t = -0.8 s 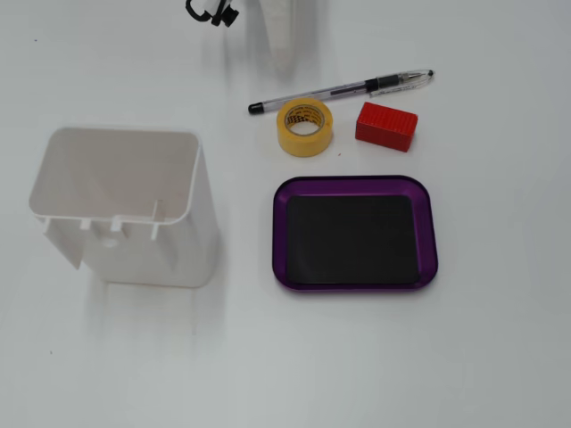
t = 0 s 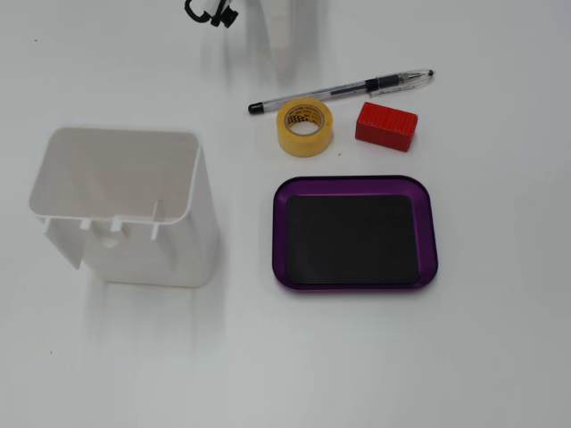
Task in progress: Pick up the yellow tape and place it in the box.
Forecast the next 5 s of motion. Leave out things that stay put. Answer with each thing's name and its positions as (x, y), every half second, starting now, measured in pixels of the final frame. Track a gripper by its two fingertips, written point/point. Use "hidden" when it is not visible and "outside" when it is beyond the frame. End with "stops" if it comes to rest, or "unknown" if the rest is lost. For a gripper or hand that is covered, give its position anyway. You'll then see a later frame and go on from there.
yellow tape roll: (304, 128) (304, 128) (304, 128) (304, 128) (306, 124) (309, 119) (331, 155) (353, 192) (363, 218) (368, 236) (368, 236)
white robot gripper: (282, 69)/(284, 70) (247, 41)/(249, 47) (309, 61)/(302, 79) (311, 103)/(306, 93) (309, 118)/(306, 101) (304, 115)/(305, 105) (326, 151)/(326, 142) (348, 188)/(347, 178) outside outside (283, 76)/(285, 77)

